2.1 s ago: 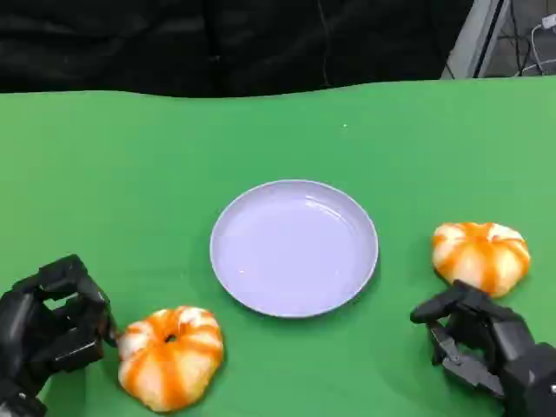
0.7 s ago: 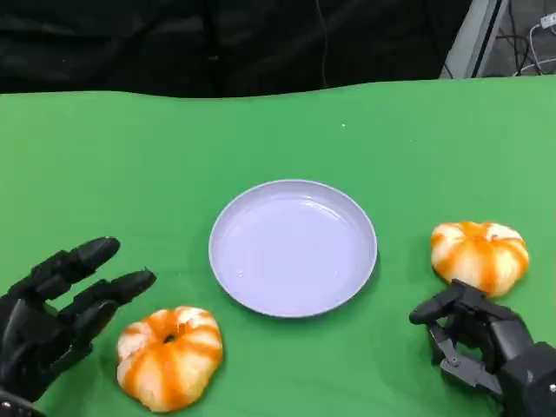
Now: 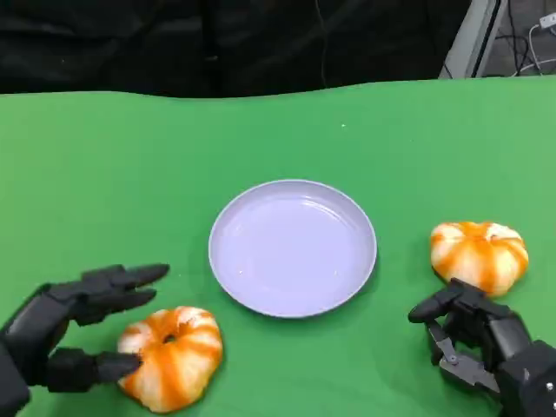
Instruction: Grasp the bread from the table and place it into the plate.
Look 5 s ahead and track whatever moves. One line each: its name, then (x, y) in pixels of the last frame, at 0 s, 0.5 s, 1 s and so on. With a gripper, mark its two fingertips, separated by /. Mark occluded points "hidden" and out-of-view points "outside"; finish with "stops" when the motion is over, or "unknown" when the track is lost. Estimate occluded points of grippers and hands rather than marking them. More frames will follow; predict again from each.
orange-striped bread roll: (170, 358) (170, 358) (170, 358) (171, 353) (171, 346) (169, 346) (169, 344) (168, 336) (159, 326) (161, 309) (169, 285)
left gripper: (139, 362)/(168, 268) (142, 382)/(187, 296) (145, 403)/(207, 323) (151, 398)/(213, 322) (155, 390)/(212, 314) (156, 387)/(211, 316) (162, 383)/(209, 322) (169, 374)/(203, 319) (166, 366)/(190, 316) (169, 353)/(193, 300) (177, 334)/(204, 281)

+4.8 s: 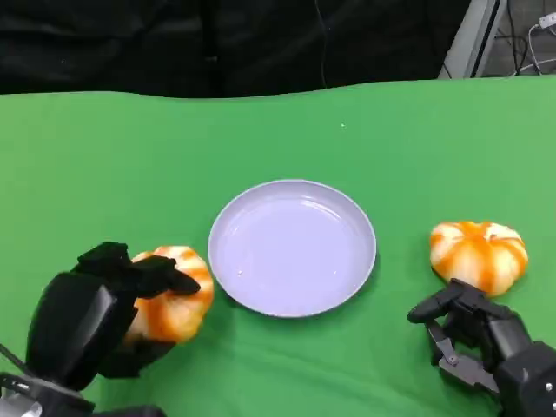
orange-striped bread roll: (165, 295) (175, 270) (204, 255) (232, 240) (247, 239) (260, 241) (272, 243) (283, 247) (287, 257) (287, 262) (287, 262)
left gripper: (174, 342)/(198, 288) (182, 322)/(212, 270) (209, 307)/(239, 257) (237, 291)/(266, 243) (253, 289)/(280, 244) (265, 291)/(292, 248) (278, 292)/(303, 253) (292, 282)/(319, 228) (300, 266)/(320, 194) (263, 261)/(282, 181) (198, 264)/(225, 183)

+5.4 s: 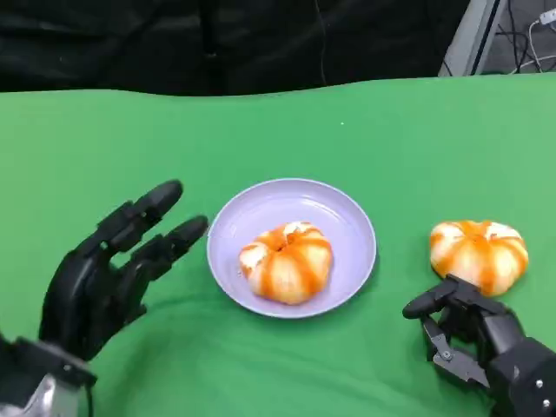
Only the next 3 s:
left gripper: (146, 266)/(179, 185) (133, 292)/(157, 215) (119, 318)/(136, 244) (108, 318)/(122, 251) (88, 327)/(120, 296) (84, 334)/(112, 327) (87, 335)/(101, 328)

